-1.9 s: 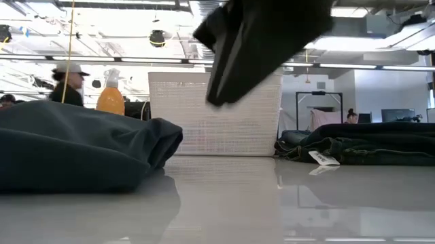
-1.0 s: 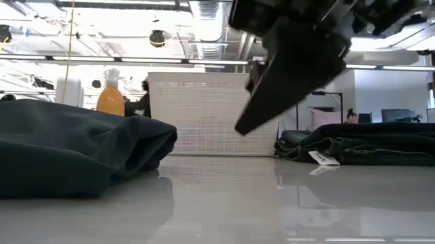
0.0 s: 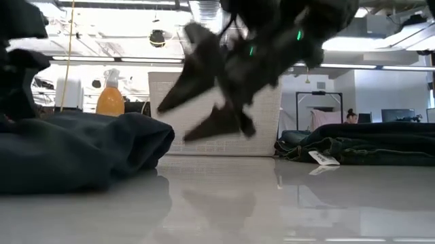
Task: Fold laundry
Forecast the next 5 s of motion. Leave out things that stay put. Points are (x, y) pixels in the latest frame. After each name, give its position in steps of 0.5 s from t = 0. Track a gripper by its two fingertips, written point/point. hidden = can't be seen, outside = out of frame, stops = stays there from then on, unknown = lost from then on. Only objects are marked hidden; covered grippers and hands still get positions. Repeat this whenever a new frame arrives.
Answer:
dark navy shorts: (68, 153) (66, 156) (97, 160) (208, 159) (242, 154) (277, 148) (318, 130) (338, 108) (339, 97) (339, 88) (342, 88)
robot's left gripper: (36, 132)/(11, 142) (20, 153)/outside (39, 147)/(11, 149) (224, 110)/(226, 102) (210, 72)/(207, 68) (194, 97)/(191, 91) (183, 69)/(181, 63) (161, 54)/(161, 49) (160, 58)/(160, 53) (163, 66)/(166, 63) (166, 73)/(169, 70)
robot's right gripper: (154, 113)/(181, 143) (113, 129)/(140, 162) (125, 130)/(126, 132) (324, 118)/(324, 118) (346, 104)/(345, 104) (325, 107)/(325, 107) (327, 78)/(327, 78) (335, 49)/(335, 49) (338, 48)/(338, 48) (336, 49)/(337, 48) (332, 44)/(333, 44)

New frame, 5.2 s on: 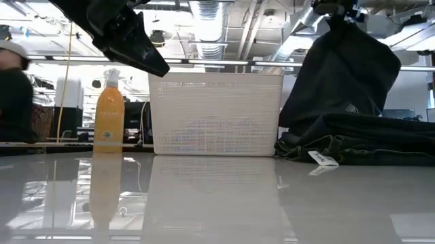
dark navy shorts: (343, 91) (352, 98) (362, 105) (366, 110) (363, 115) (361, 120) stops
robot's left gripper: (166, 73)/(169, 70) (150, 107)/(153, 105) (150, 108)/(152, 104) (149, 107)/(150, 104) (148, 109)/(149, 104) (146, 109)/(148, 104) (143, 108)/(143, 103) (142, 110)/(143, 103) (143, 108)/(144, 102) (137, 107)/(137, 100) (136, 107)/(136, 99)
robot's right gripper: (333, 47)/(334, 47) (314, 12)/(315, 13) (351, 66)/(352, 66) (365, 89)/(368, 87) (360, 76)/(368, 72) (324, 91)/(331, 90) (322, 139)/(322, 139) (310, 83)/(311, 83) (390, 99)/(391, 98) (427, 116)/(427, 116) (360, 81)/(360, 81)

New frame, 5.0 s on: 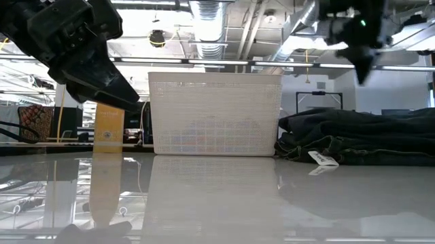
green cotton shorts: hidden hidden hidden hidden hidden (212, 92) (225, 75) (238, 58) (211, 136) stops
robot's left gripper: (136, 107)/(136, 99) (142, 106)/(143, 100) (144, 108)/(144, 104) (146, 115)/(146, 113) (143, 121)/(142, 121) (142, 122)/(141, 121) (143, 120)/(142, 116) (105, 117)/(96, 104) (96, 94)/(88, 73) (139, 17)/outside outside
robot's right gripper: (360, 81)/(360, 81) (246, 36)/(247, 37) (207, 90)/(216, 92) (206, 127)/(218, 127) (214, 117)/(214, 118) outside outside outside (350, 42)/(324, 60) outside/(427, 20) outside/(415, 109)

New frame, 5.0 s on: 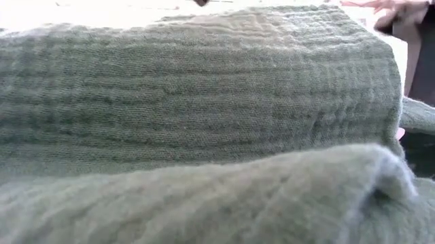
green cotton shorts: (211, 136) (207, 139) (204, 68) (197, 41) (202, 88) (208, 135) (211, 163) (211, 163) (211, 163) (211, 162) (200, 155)
robot's left gripper: outside (275, 67)/(270, 59) outside outside outside outside outside (210, 28)/(196, 1) (325, 123)/(323, 112) (327, 172)/(325, 168) (239, 54)/(239, 53)
robot's right gripper: outside/(415, 109) (410, 137)/(404, 135) outside outside (413, 78)/(412, 79) outside outside outside outside outside outside

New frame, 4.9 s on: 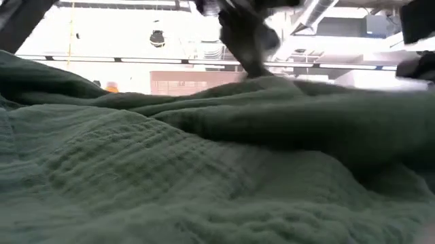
green cotton shorts: (211, 160) (157, 137) (138, 143) (136, 150) (137, 150) (137, 149) (137, 143) (137, 140) (137, 138) stops
robot's left gripper: (262, 81)/(262, 81) outside outside (153, 57)/(153, 57) (160, 52)/(160, 52) (158, 52)/(158, 52) outside outside outside outside outside
robot's right gripper: outside outside/(421, 3) (344, 75)/(339, 74) (280, 124)/(283, 121) (265, 134)/(269, 131) (261, 135)/(266, 133) stops

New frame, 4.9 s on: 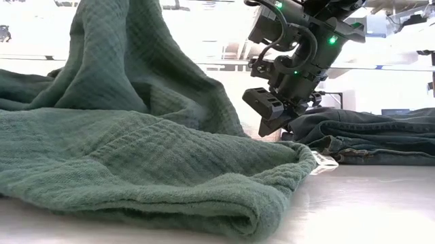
green cotton shorts: (137, 136) (137, 142) (137, 134) (137, 130) (137, 130) (153, 117) (180, 95) (207, 73) (221, 81) (217, 91) (214, 156)
robot's right gripper: (258, 134)/(264, 132) (246, 128)/(253, 127) (230, 82)/(236, 84) (309, 14)/(304, 30) (276, 140)/(287, 145) (271, 104)/(271, 104) outside outside outside outside (348, 74)/(347, 75)

